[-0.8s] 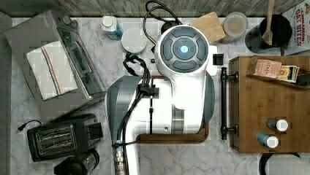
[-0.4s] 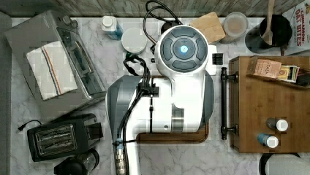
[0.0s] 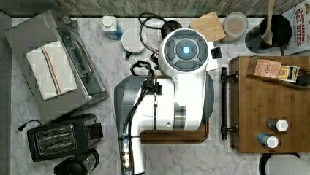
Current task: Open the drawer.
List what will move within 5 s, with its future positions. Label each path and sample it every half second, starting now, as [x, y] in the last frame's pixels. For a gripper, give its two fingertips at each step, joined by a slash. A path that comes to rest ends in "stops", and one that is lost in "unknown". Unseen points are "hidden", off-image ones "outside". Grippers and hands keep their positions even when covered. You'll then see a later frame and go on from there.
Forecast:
wooden drawer with black handle: [265, 104] [265, 104] [265, 104] [265, 104] [265, 104] [265, 104] [265, 104] [265, 104] [265, 104] [261, 104] [256, 104]
gripper: [186, 77]/[162, 63] [199, 78]/[174, 75] [225, 82]/[200, 82] [249, 85]/[224, 82] [243, 89]/[220, 86] [238, 92]/[216, 90] [233, 95]/[212, 93] [232, 94]/[212, 91] [228, 92]/[208, 90] [225, 97]/[205, 95] [218, 98]/[198, 95]

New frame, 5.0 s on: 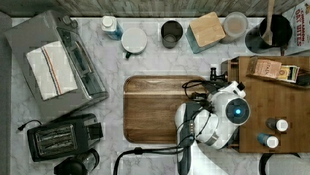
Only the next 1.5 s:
wooden drawer with black handle: [256, 104] [243, 104] [231, 104] [220, 104]
gripper: [218, 98]/[198, 95] [199, 97]/[180, 92] [180, 97]/[161, 92] [179, 97]/[160, 92]

